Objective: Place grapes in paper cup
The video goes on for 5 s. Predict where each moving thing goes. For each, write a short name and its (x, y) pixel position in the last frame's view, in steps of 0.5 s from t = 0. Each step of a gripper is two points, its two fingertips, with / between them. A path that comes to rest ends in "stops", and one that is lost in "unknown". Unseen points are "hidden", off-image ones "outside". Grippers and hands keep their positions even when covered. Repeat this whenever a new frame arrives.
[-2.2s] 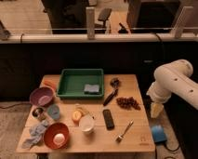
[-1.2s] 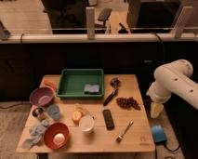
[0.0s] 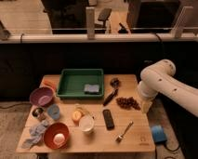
robot's right gripper: (142, 110)/(135, 89) (137, 109)/(129, 89) (134, 108)/(125, 88) (132, 108)/(124, 89) (131, 107)/(123, 89) (130, 108)/(123, 91) (129, 110)/(121, 93) (127, 112)/(121, 96) (125, 107)/(122, 101) (124, 105)/(123, 103) (124, 105)/(123, 103)

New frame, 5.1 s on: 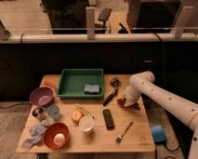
bunch of dark red grapes: (128, 104) (128, 101) (127, 97) (126, 95) (125, 93) (124, 93) (121, 94) (117, 95) (112, 97) (107, 98) (101, 100)
robot's right gripper: (124, 103)/(123, 102) (125, 100)/(124, 98) (125, 95)/(124, 93) (125, 93)/(124, 91) (124, 92)/(122, 90) (122, 92)/(121, 90) (120, 93)/(118, 91) (117, 94)/(115, 92) (113, 95)/(111, 94) (108, 97)/(106, 95) (101, 100)/(99, 98)

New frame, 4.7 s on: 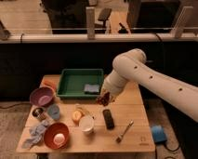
bunch of dark red grapes: (105, 99) (98, 101) (94, 105) (91, 108) (89, 111) (88, 112) (88, 113) (88, 114) (88, 114) (88, 115) (88, 116)
robot's right gripper: (104, 98)/(102, 97) (98, 101)/(95, 100) (93, 105)/(91, 103) (91, 108)/(89, 106) (89, 111)/(87, 110) (88, 112)/(86, 111) (87, 113)/(85, 112) (88, 114)/(85, 112) (88, 114)/(86, 113) (88, 115)/(86, 114) (89, 116)/(86, 115)

